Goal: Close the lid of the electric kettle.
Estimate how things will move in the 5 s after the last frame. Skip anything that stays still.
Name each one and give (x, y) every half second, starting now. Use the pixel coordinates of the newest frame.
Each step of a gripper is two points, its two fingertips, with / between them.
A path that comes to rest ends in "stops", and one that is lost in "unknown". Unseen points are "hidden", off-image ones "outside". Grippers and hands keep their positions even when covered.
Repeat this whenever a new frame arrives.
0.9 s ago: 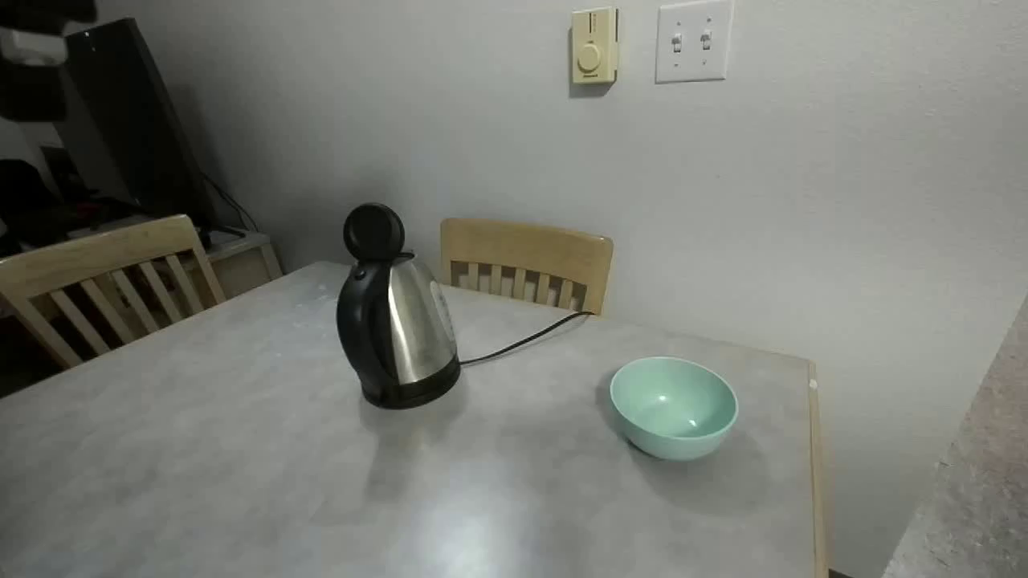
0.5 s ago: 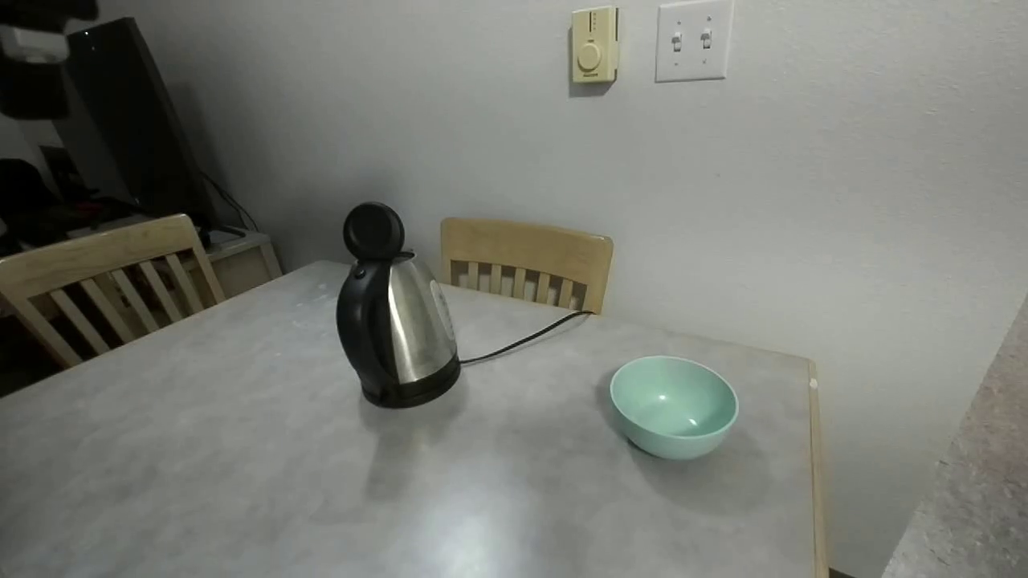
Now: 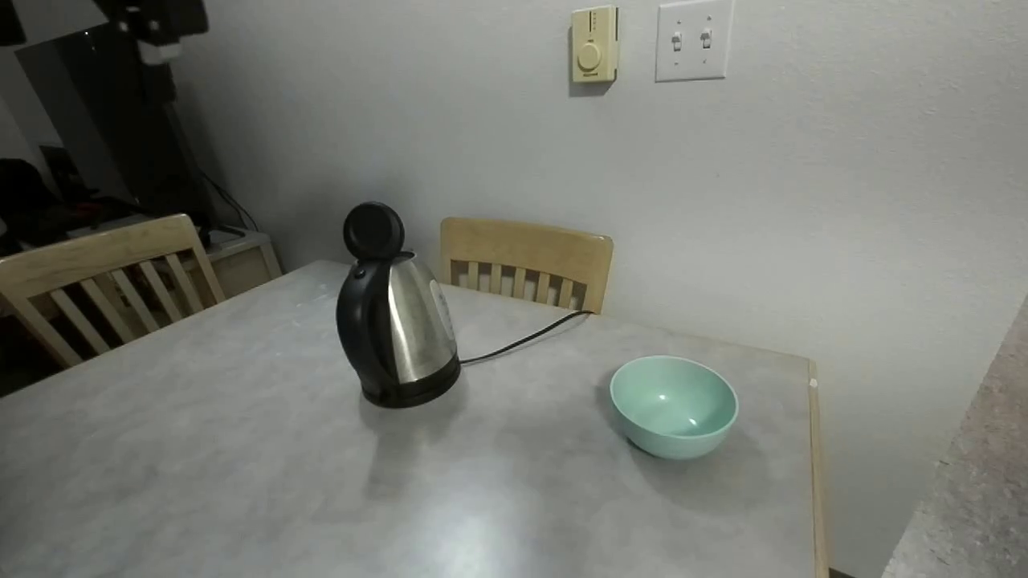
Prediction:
black two-finger robot gripper: (6, 43)/(161, 103) (39, 58)/(194, 124) (76, 120)/(221, 171) (178, 153)/(266, 179) (304, 170)/(318, 170) (337, 187)/(346, 187) (340, 222)/(349, 222) (339, 224)/(347, 224) (340, 225)/(349, 225) (354, 236)/(362, 236) (374, 242)/(381, 241)

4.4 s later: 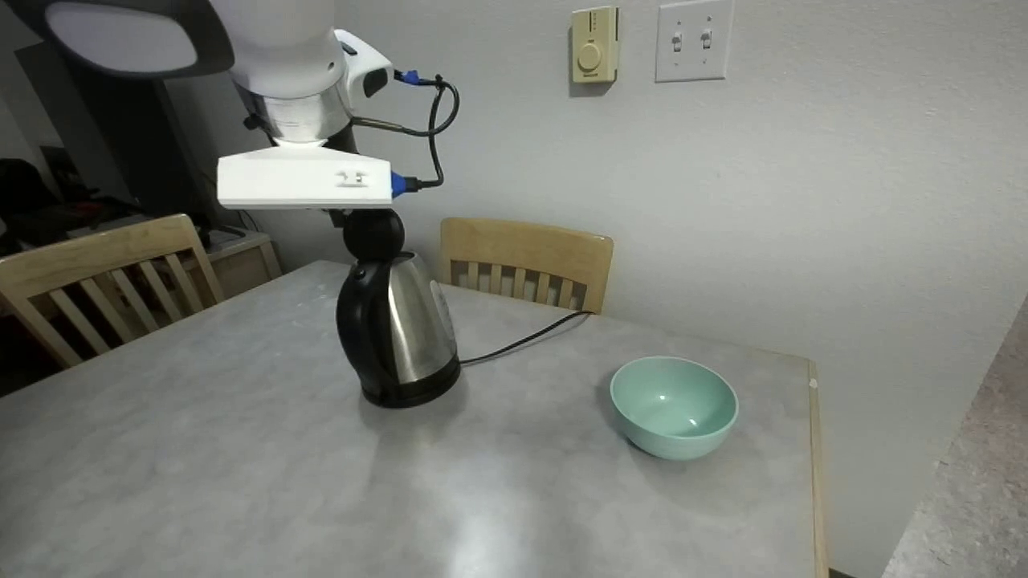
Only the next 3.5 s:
black two-finger robot gripper: (350, 234)/(358, 234) (370, 240)/(377, 240) (390, 246)/(396, 245) (408, 252)/(414, 250) (402, 246)/(409, 245) (397, 241)/(404, 240) (397, 254)/(403, 250) (357, 260)/(365, 256)

